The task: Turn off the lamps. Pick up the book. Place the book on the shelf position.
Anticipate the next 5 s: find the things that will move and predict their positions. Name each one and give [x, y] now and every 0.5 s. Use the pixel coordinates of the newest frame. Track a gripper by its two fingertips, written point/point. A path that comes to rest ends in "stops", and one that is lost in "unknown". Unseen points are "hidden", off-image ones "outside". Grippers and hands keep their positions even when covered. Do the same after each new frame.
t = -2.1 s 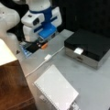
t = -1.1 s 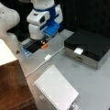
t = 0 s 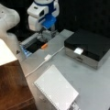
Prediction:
robot gripper: [40, 35]/[50, 28] [37, 32]/[46, 26] [35, 32]/[44, 26] [37, 34]/[40, 31] [38, 34]/[40, 32] [38, 34]/[40, 33] [38, 35]/[39, 35] [39, 39]/[40, 38] [41, 42]/[42, 41] [44, 46]/[45, 46] [45, 49]/[46, 48]

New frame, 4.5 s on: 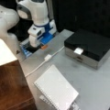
robot gripper: [44, 46]/[45, 46] [45, 49]/[46, 48] [46, 52]/[47, 51] [46, 55]/[47, 54] [47, 57]/[48, 56] [47, 57]/[48, 56] [47, 57]/[48, 57] [47, 56]/[48, 55] [45, 52]/[46, 51] [44, 48]/[45, 47] [43, 45]/[44, 44]

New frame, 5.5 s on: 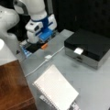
robot gripper: [42, 44]/[44, 42] [40, 44]/[48, 39] [43, 45]/[53, 37] [49, 45]/[58, 37] [54, 46]/[63, 37] [55, 50]/[63, 42] [57, 54]/[63, 47] [57, 58]/[63, 52] [58, 62]/[63, 55] [59, 67]/[63, 59] [59, 70]/[63, 62]

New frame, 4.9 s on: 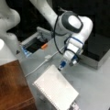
white spiral notebook: [57, 89] [57, 89] [57, 89] [57, 89] [57, 89] [57, 86] [58, 82] [59, 77] [63, 68] [65, 51] [54, 42]
robot gripper: [59, 70]/[63, 62] [57, 69]/[61, 62] [54, 68]/[59, 63] [55, 69]/[58, 67] [55, 72]/[56, 72] [56, 69]/[57, 69] [56, 65]/[57, 66] [58, 61]/[58, 61] [62, 50]/[63, 51] [66, 31]/[67, 32] [58, 21]/[59, 23]

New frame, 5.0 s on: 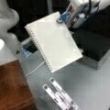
white spiral notebook: [54, 42] [42, 42] [26, 46] [12, 52] [3, 60] [0, 66] [0, 70] [0, 71] stops
robot gripper: [58, 21]/[59, 23] [49, 23]/[50, 25] [33, 27]/[34, 28] [17, 31]/[18, 33] [6, 39]/[7, 41] [1, 45]/[2, 46] [0, 47]/[2, 52] [1, 45]/[9, 56] [14, 34]/[21, 42] [29, 27]/[37, 33] [47, 31]/[55, 29]

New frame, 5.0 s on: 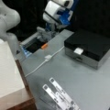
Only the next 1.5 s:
robot gripper: [47, 31]/[55, 29] [52, 42]/[60, 34] [54, 44]/[62, 35] [54, 45]/[63, 37]

